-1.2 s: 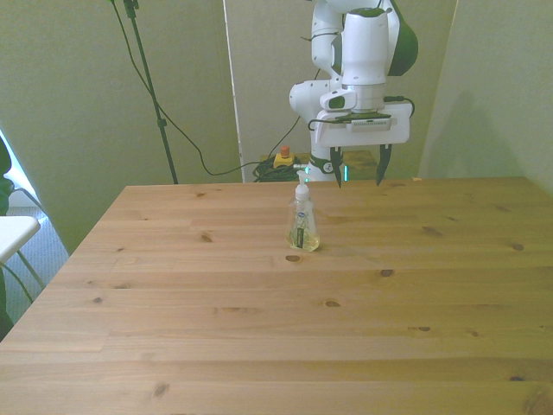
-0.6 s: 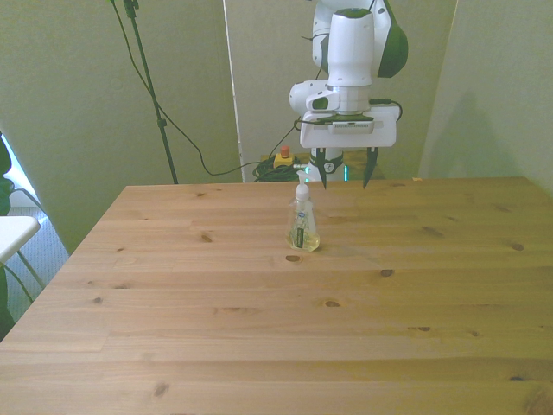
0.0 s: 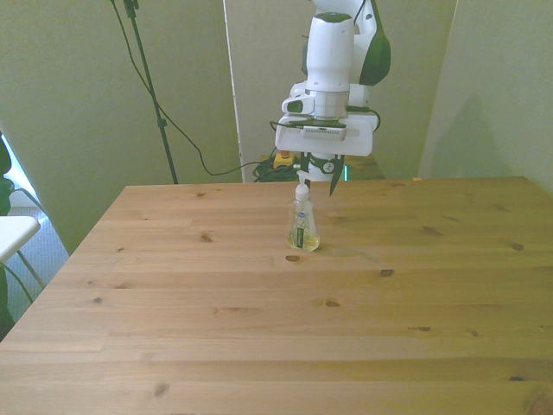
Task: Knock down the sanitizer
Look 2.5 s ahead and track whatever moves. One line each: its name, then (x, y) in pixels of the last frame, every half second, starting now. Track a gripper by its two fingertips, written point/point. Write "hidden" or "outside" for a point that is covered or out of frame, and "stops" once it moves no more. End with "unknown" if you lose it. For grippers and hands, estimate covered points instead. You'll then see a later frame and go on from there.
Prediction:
clear sanitizer pump bottle: (302, 219) (302, 219) (283, 252) (275, 267) (273, 269) (271, 271)
robot gripper: (306, 194)/(330, 196) (307, 206)/(315, 207) (299, 224)/(304, 224) (288, 236)/(292, 236) (273, 245)/(280, 246) (261, 252)/(270, 253)

